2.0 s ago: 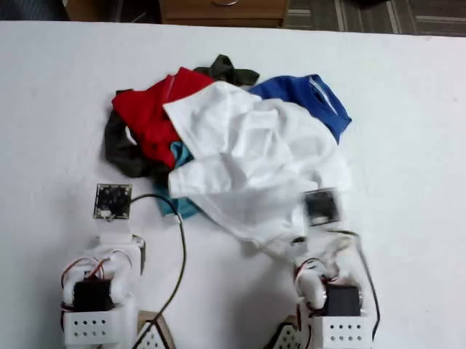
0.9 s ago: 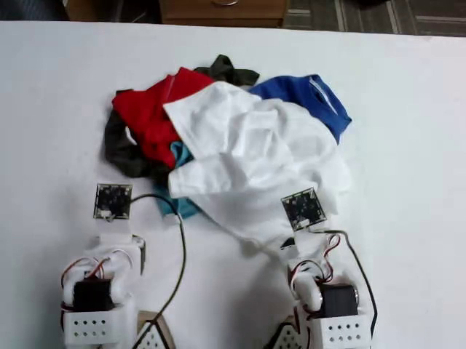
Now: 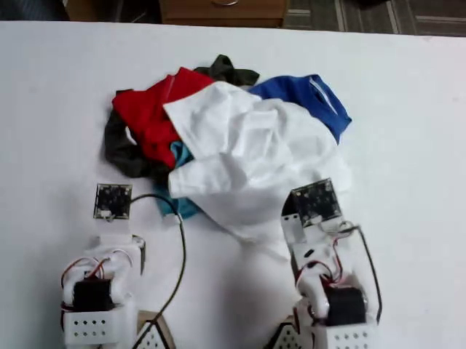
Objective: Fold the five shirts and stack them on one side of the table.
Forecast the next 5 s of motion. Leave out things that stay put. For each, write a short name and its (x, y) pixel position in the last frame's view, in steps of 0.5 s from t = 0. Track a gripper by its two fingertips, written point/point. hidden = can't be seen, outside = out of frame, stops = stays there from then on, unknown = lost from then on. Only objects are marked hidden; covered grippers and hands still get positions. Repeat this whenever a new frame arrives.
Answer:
white shirt: (256, 163) (256, 163) (256, 163) (256, 163) (256, 163) (256, 163) (256, 163) (256, 163) (254, 165) (248, 167) (242, 170)
left gripper: (111, 224)/(122, 224) (111, 224)/(122, 224) (111, 224)/(122, 224) (111, 224)/(122, 224) (111, 224)/(122, 224) (111, 224)/(122, 224) (111, 224)/(122, 224) (112, 224)/(122, 224) (109, 221)/(122, 221) (96, 209)/(122, 207) (82, 196)/(122, 193)
right gripper: (293, 193)/(315, 189) (270, 178)/(301, 169) (262, 170)/(294, 158) (255, 164)/(288, 149) (257, 163)/(290, 150) (258, 163)/(291, 150) (269, 157)/(301, 147) (245, 163)/(274, 150) (236, 165)/(257, 154) (221, 152)/(236, 144) (206, 140)/(216, 134)

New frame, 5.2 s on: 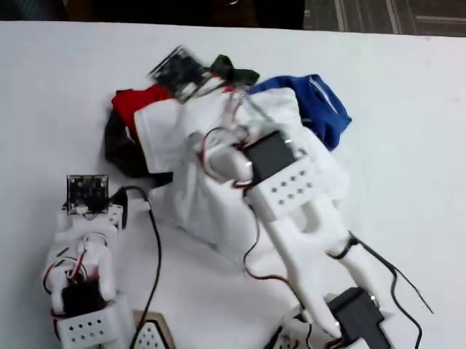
white shirt: (240, 171) (240, 171) (241, 171) (244, 172) (242, 171) (168, 164) (82, 167) (48, 176) (43, 180) (42, 180) (32, 186)
red shirt: (165, 113) (165, 113) (165, 113) (165, 113) (162, 111) (143, 105) (116, 101) (102, 100) (100, 100) (99, 100) (81, 100)
royal blue shirt: (288, 120) (288, 120) (288, 120) (288, 120) (288, 120) (257, 127) (216, 144) (198, 153) (197, 154) (197, 154) (167, 147)
teal shirt: hidden hidden (185, 180) (185, 180) (185, 180) (168, 181) hidden hidden hidden hidden (103, 185)
dark olive printed shirt: (173, 118) (173, 118) (173, 118) (173, 118) (173, 118) (172, 112) (168, 107) (166, 106) stops
left gripper: (76, 190)/(122, 188) (94, 173)/(144, 171) (154, 152)/(203, 161) (200, 150)/(243, 166) (197, 146)/(223, 158) (103, 134)/(115, 138) outside outside (62, 120)/(108, 119) (128, 139)/(167, 148) (103, 137)/(119, 140)
right gripper: (199, 135)/(208, 130) (293, 129)/(328, 120) (364, 164)/(394, 164) (371, 220)/(392, 225) (357, 249)/(371, 253) (354, 254)/(364, 256) stops

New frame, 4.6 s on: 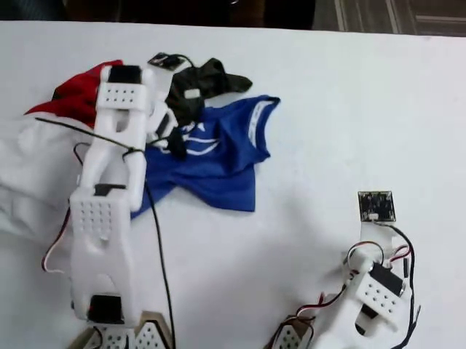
white shirt: (42, 180) (29, 188) (15, 222) (15, 222) (15, 222) (14, 223) (13, 227) hidden (16, 253) stops
red shirt: (99, 100) (76, 100) (20, 97) (23, 99) (25, 100) (25, 100) (22, 98) hidden hidden hidden hidden
royal blue shirt: (197, 154) (160, 145) (44, 145) (42, 141) (43, 139) (39, 144) (25, 156) (11, 172) (8, 181) stops
teal shirt: hidden (103, 185) (35, 196) (34, 197) (33, 198) (32, 198) (27, 202) (12, 214) (7, 224) stops
dark olive printed shirt: (166, 106) (163, 107) (159, 109) (157, 110) (157, 111) (155, 111) (153, 113) (152, 113) (151, 113) (153, 113) (159, 111)
left gripper: (144, 144)/(182, 155) (93, 135)/(103, 136) outside outside outside (25, 110)/(52, 92) (45, 147)/(55, 143) outside (18, 125)/(58, 109) (57, 132)/(83, 123) (121, 137)/(129, 137)

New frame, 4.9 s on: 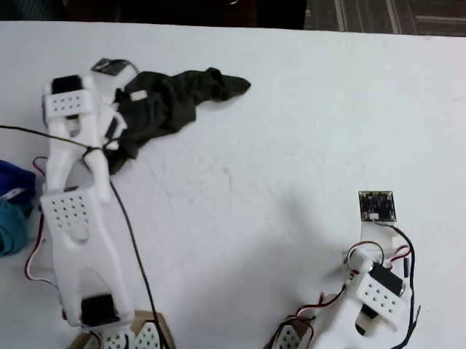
dark olive printed shirt: (154, 112) (178, 107) (207, 122) (240, 151) (246, 154) (246, 154) (246, 154) (246, 154) (246, 154) (246, 154) (243, 152)
left gripper: (108, 141)/(116, 141) (172, 119)/(181, 121) (203, 106)/(222, 111) (211, 100)/(246, 106) (195, 122)/(230, 128) (220, 141)/(254, 153) (250, 173)/(281, 190) (246, 195)/(271, 209) (254, 191)/(271, 201) (262, 187)/(271, 192) (203, 137)/(210, 141)

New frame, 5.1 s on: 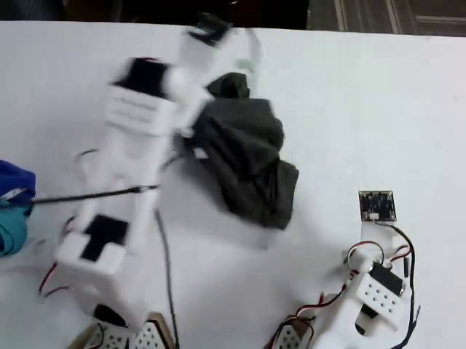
dark olive printed shirt: (242, 151) (202, 148) (202, 148) (201, 148) (200, 148) (207, 136) (213, 127) (228, 159) (233, 181) (239, 183) (237, 183)
left gripper: (188, 125)/(195, 129) (82, 142)/(88, 142) (78, 143)/(85, 142) (75, 143)/(82, 143) (72, 144)/(79, 143) (80, 130)/(88, 130) (62, 105)/(73, 104) (84, 133)/(94, 132) (110, 186)/(137, 187) (136, 208)/(169, 217) (133, 207)/(162, 219)
right gripper: (353, 254)/(363, 257) (295, 209)/(324, 202) (283, 200)/(306, 194) (272, 191)/(288, 187) (261, 182)/(269, 179) (297, 138)/(306, 135) (360, 88)/(370, 86) (370, 101)/(380, 100) (343, 154)/(352, 153) (339, 155)/(348, 154) (339, 154)/(347, 153)

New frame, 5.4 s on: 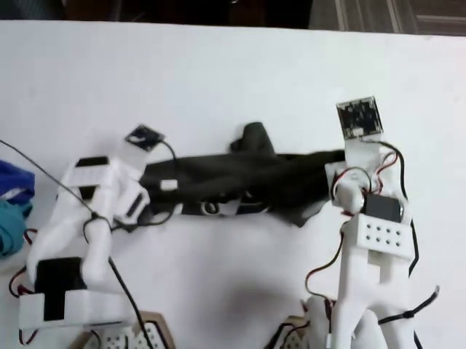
dark olive printed shirt: (234, 183) (233, 183) (237, 174) (243, 178) (241, 173) (244, 163) (251, 149) (254, 177) (241, 172) (226, 162) (222, 166)
left gripper: (124, 204)/(149, 217) (128, 192)/(137, 196) (118, 166)/(126, 169) (141, 177)/(149, 180) (129, 148)/(137, 151) (90, 138)/(101, 139) (35, 140)/(49, 137) (5, 171)/(18, 168) (47, 138)/(59, 137) (96, 99)/(106, 99) (109, 105)/(119, 108)
right gripper: (338, 156)/(347, 154) (336, 158)/(345, 156) (344, 130)/(353, 129) (359, 129)/(368, 129) (371, 119)/(381, 118) (402, 86)/(414, 86) (446, 40)/(460, 40) (451, 70)/(464, 70) (416, 64)/(428, 64) (372, 56)/(382, 56) (333, 70)/(342, 69)

